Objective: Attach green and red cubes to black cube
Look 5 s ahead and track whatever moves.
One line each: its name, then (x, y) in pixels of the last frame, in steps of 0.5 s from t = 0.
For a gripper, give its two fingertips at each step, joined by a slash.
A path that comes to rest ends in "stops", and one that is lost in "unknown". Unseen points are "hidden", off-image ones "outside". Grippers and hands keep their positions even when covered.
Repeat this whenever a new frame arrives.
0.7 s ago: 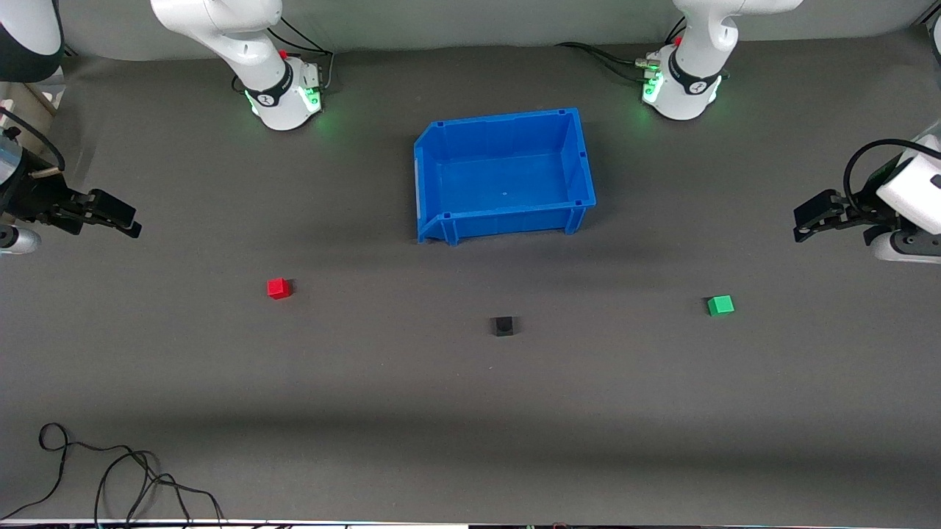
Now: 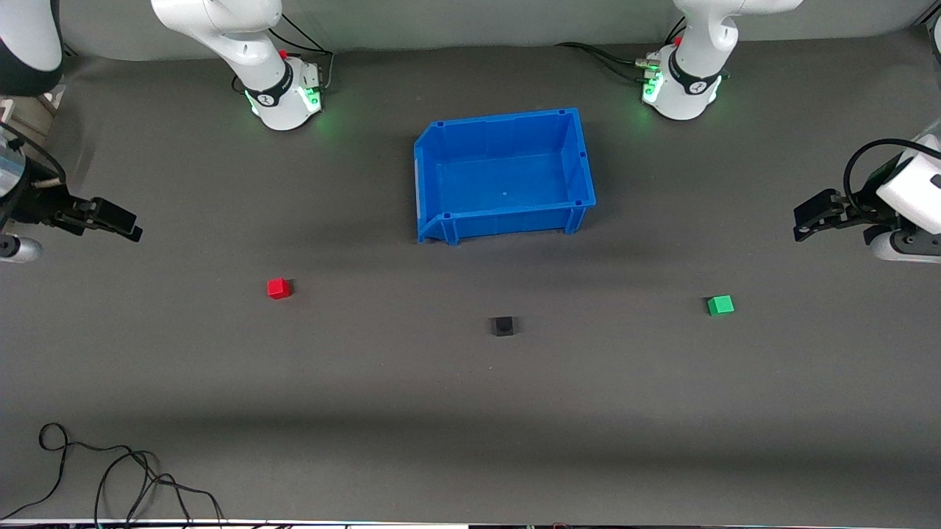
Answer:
red cube: (279, 288) (279, 288) (279, 288) (279, 288) (279, 288) (279, 288) (278, 288) (272, 294) (276, 308) (314, 324) (377, 323)
green cube: (720, 306) (720, 306) (720, 306) (720, 306) (720, 306) (720, 306) (720, 306) (720, 305) (721, 307) (711, 320) (656, 333)
robot's left gripper: (798, 236)/(862, 239) (807, 226)/(866, 215) (804, 241)/(830, 197) (807, 263)/(806, 213) (777, 276)/(766, 232) (747, 296)/(736, 257) (737, 306)/(725, 270) (733, 317)/(720, 282) (725, 312)/(720, 298) (730, 330)/(724, 315) (655, 344)/(653, 328)
robot's right gripper: (88, 232)/(139, 237) (119, 260)/(162, 275) (148, 262)/(174, 291) (200, 253)/(203, 294) (256, 266)/(256, 305) (272, 270)/(277, 307) (278, 273)/(283, 293) (271, 286)/(274, 302) (279, 298)/(281, 316) (318, 314)/(315, 333) (376, 317)/(376, 336)

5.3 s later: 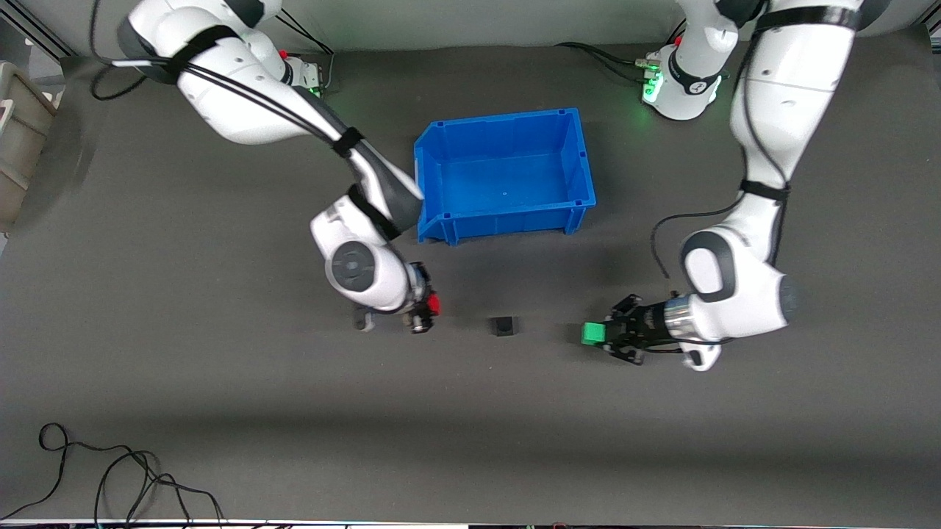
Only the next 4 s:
red cube: (431, 304) (467, 318) (481, 327) (486, 328) stops
green cube: (593, 334) (548, 326) (530, 323) (523, 324) stops
robot's left gripper: (595, 345)/(595, 329) (547, 337)/(550, 322) (531, 334)/(534, 320) (523, 335)/(526, 321) (523, 347)/(529, 312) (554, 355)/(564, 318) (667, 348)/(693, 316) (763, 317)/(810, 308) (817, 258)/(876, 256)
robot's right gripper: (434, 295)/(435, 313) (467, 317)/(467, 334) (486, 318)/(487, 334) (481, 319)/(482, 343) (475, 318)/(475, 357) (437, 325)/(442, 365) (291, 293)/(306, 332) (176, 271)/(213, 296) (107, 250)/(159, 261)

